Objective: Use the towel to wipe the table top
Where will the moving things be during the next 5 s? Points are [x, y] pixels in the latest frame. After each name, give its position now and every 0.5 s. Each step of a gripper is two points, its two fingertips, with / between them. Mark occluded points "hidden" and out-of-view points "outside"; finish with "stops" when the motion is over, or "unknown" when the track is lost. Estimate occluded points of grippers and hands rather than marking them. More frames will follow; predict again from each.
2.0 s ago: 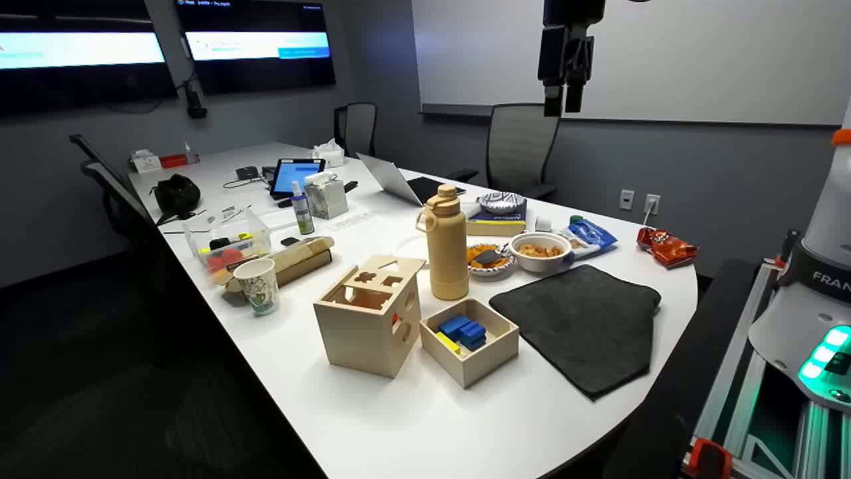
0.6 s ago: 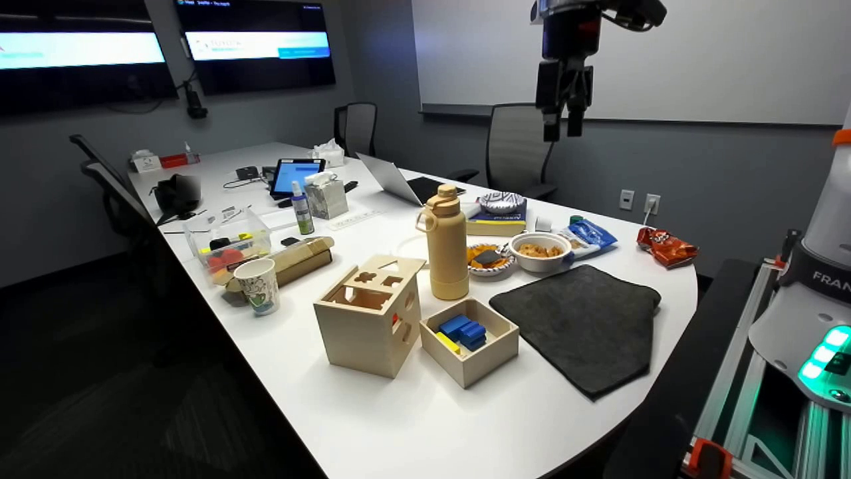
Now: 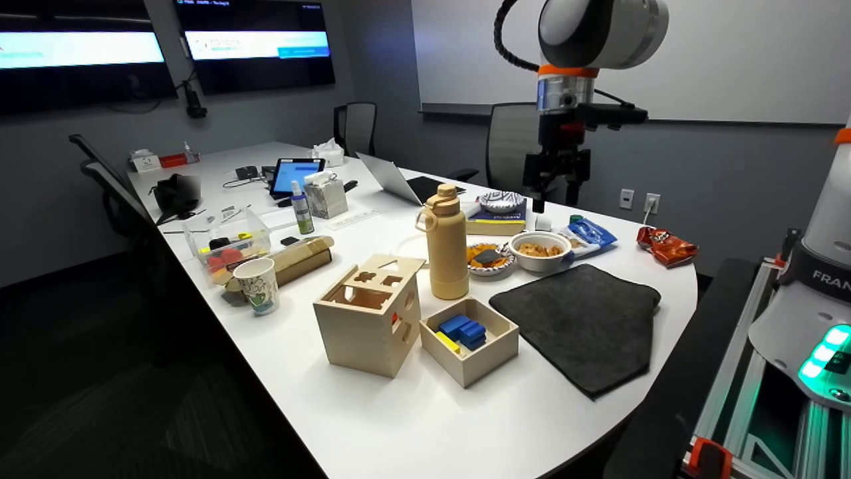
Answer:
dark gray towel: [582, 323] [582, 323] [582, 323] [582, 323] [581, 324] [576, 326] [571, 328] [561, 328] [560, 335] [584, 340] [585, 343]
gripper: [570, 207]/[540, 214] [583, 252]/[549, 259] [597, 282]/[559, 287] [599, 302]/[561, 305] [589, 314]/[565, 316] [572, 315]/[570, 316] [557, 307]/[557, 307] [541, 303]/[541, 303] [535, 313]/[535, 313] [581, 321]/[581, 321] [569, 300]/[569, 300]

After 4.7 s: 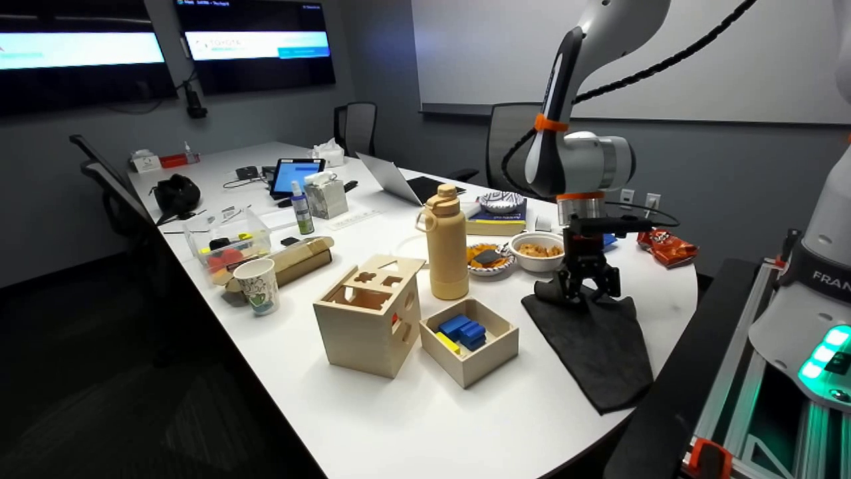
dark gray towel: [594, 341] [580, 345] [565, 349] [571, 354] [588, 339] [587, 328] [580, 344] [589, 356] [612, 340] [615, 317] [609, 319]
gripper: [589, 315]/[589, 315] [551, 296]/[551, 296] [520, 314]/[520, 314] [559, 330]/[559, 330] [598, 310]/[598, 310] [576, 292]/[576, 292] [543, 310]/[543, 310] [581, 335]/[581, 335] [624, 313]/[624, 313] [609, 286]/[609, 286] [587, 296]/[587, 296]

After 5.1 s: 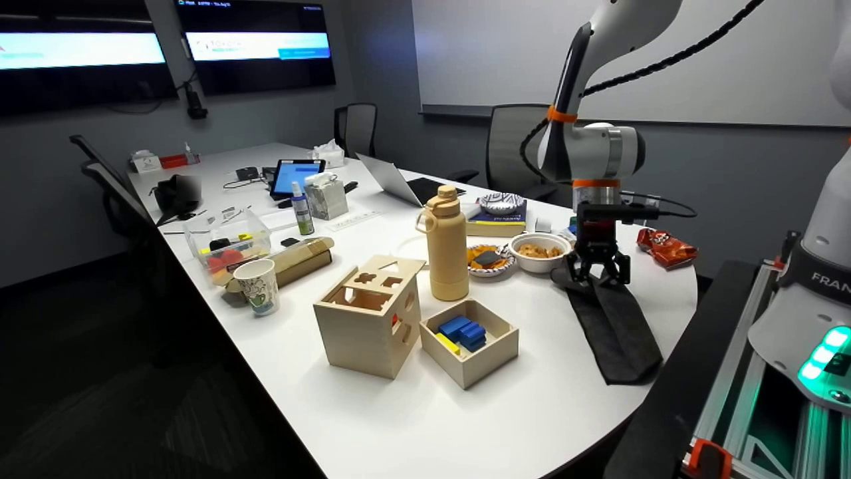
dark gray towel: [610, 323] [631, 309] [626, 293] [625, 307] [613, 320] [592, 330] [594, 334] [596, 339] [606, 311] [616, 258] [616, 226]
gripper: [596, 298]/[596, 298] [643, 284]/[643, 284] [620, 267]/[620, 267] [603, 281]/[603, 281] [610, 289]/[610, 289] [570, 301]/[570, 301] [545, 309]/[545, 309] [586, 308]/[586, 308] [609, 275]/[609, 275] [626, 224]/[626, 224] [630, 194]/[630, 194]

